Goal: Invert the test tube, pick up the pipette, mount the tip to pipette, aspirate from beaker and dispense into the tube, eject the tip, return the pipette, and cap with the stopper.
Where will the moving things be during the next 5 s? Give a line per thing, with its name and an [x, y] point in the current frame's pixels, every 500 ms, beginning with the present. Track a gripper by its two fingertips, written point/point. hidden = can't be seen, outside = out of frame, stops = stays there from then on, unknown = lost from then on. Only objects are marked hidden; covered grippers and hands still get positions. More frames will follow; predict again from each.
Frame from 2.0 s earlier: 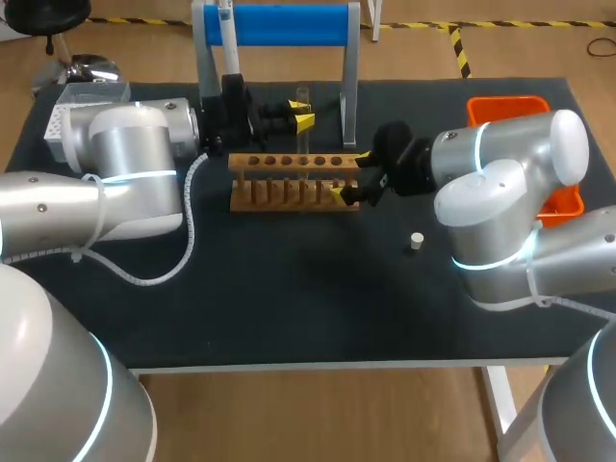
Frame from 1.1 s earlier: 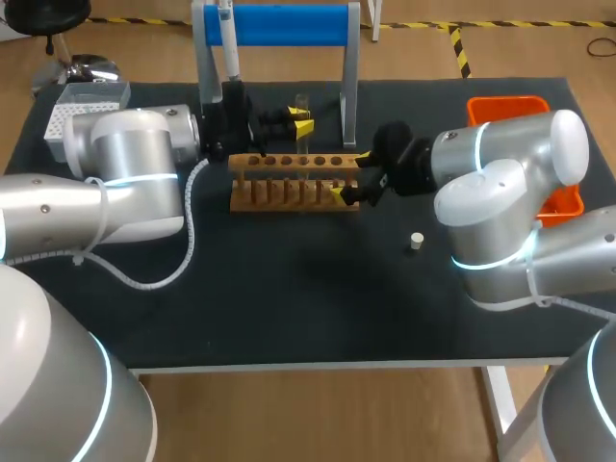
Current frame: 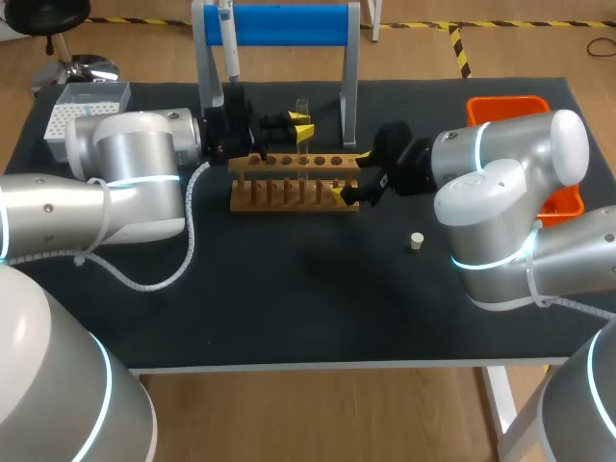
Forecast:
robot's left gripper: [310, 121]/[313, 127] [309, 118]/[316, 133] [300, 105]/[311, 136] [246, 109]/[257, 140] [204, 108]/[214, 140] [145, 106]/[164, 135] [24, 140]/[58, 161] outside/[41, 165] outside/[44, 164] [3, 130]/[50, 142] [19, 114]/[64, 122]

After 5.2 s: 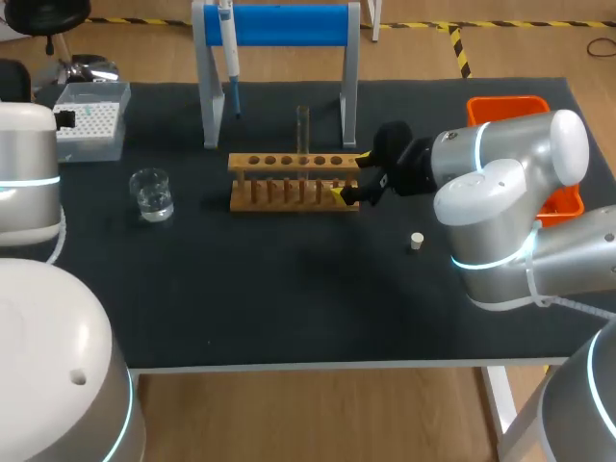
robot's left gripper: [26, 111]/[70, 116] [44, 108]/[87, 113] [52, 107]/[94, 112] [58, 106]/[100, 111] [70, 105]/[99, 108] [73, 105]/[99, 107] [79, 105]/[96, 107] [80, 105]/[97, 107] [81, 106]/[98, 108] [82, 107]/[97, 108] [88, 108]/[91, 108]

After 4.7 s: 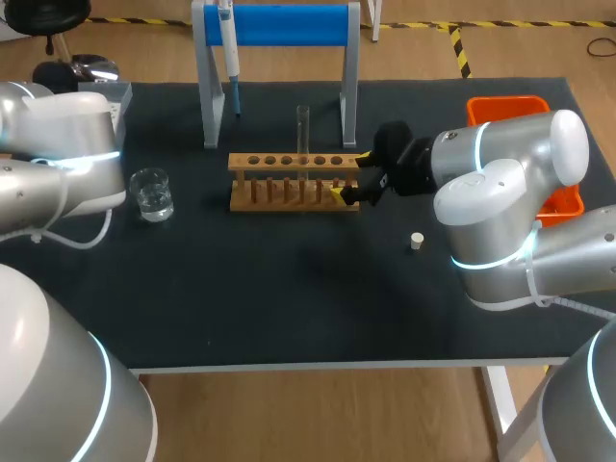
blue pipette tip: hidden hidden hidden hidden hidden hidden [109, 99] [136, 104] [175, 112] [230, 120] [264, 120]
robot's left gripper: [85, 108]/[93, 108] [87, 107]/[90, 108] [86, 103]/[89, 103] [82, 94]/[85, 94] [80, 82]/[83, 82] [105, 72]/[108, 73] [111, 83]/[113, 85] [116, 83]/[118, 85] [180, 100]/[181, 103] [242, 113]/[242, 116] [278, 105]/[278, 108]

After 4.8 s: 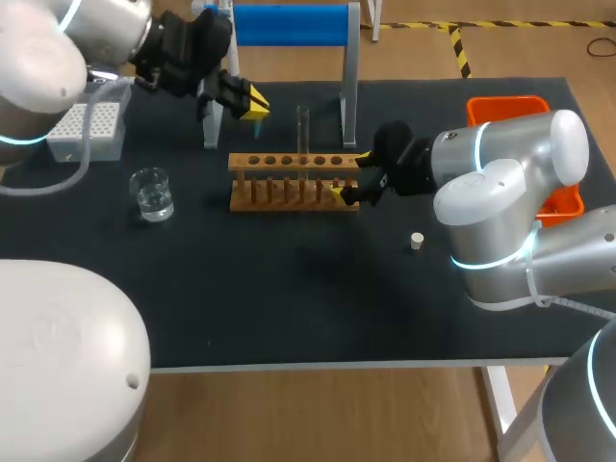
blue pipette tip: [258, 121] [274, 117] [290, 113] [294, 112] [294, 113] [295, 116] stops
robot's left gripper: [266, 109]/[266, 112] [295, 98]/[295, 101] [302, 94]/[302, 96] [302, 94]/[302, 97] [302, 95]/[302, 98] stops
robot's right gripper: [331, 193]/[352, 165] [331, 193]/[352, 165] [331, 193]/[352, 165] [331, 193]/[352, 165] [331, 193]/[352, 165] [331, 193]/[352, 165] [337, 196]/[358, 166] [345, 188]/[357, 151] [354, 177]/[357, 139] [338, 162]/[334, 124] [316, 145]/[312, 120]

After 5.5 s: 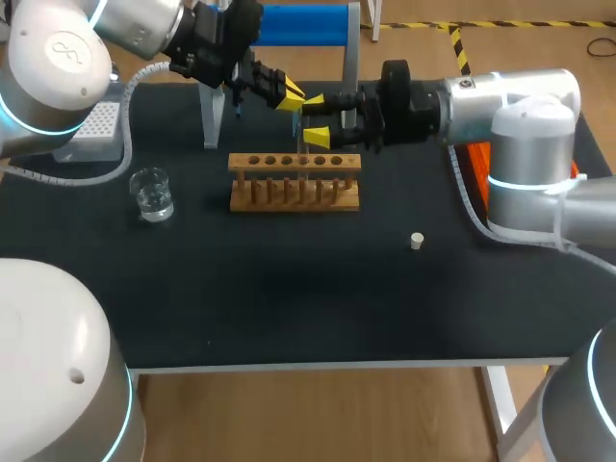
blue pipette tip: [295, 118] [295, 118] [295, 118] [295, 118] [295, 119] [327, 128] [373, 148] [423, 170] [473, 192] [483, 196] [483, 195]
robot's left gripper: [303, 99]/[303, 102] [303, 99]/[303, 102] [303, 99]/[303, 102] [303, 99]/[303, 102] [303, 98]/[303, 103] [302, 85]/[304, 117] stops
robot's right gripper: [300, 133]/[297, 111] [292, 128]/[289, 108] [282, 125]/[279, 107] [278, 123]/[275, 108] [277, 118]/[277, 116] [303, 130]/[302, 128] [363, 154]/[362, 152] [430, 181]/[430, 178] [461, 201]/[460, 198] stops

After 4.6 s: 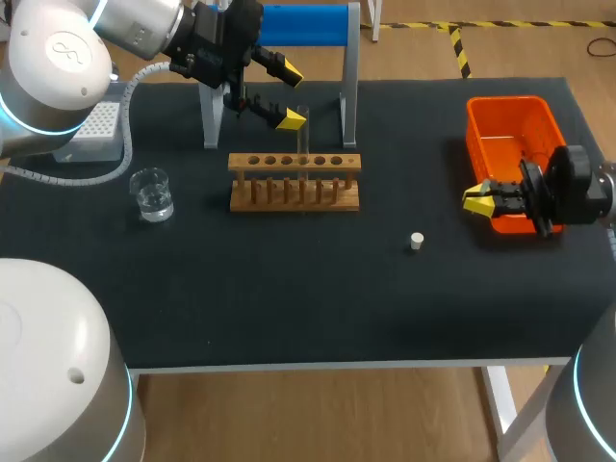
robot's left gripper: [302, 83]/[304, 120] [296, 81]/[301, 117] [208, 78]/[228, 105] [176, 72]/[210, 93] [175, 68]/[218, 85] [187, 58]/[234, 73] [199, 51]/[248, 62] [198, 46]/[248, 51] [203, 35]/[252, 36] [220, 32]/[248, 32] [224, 32]/[243, 32]

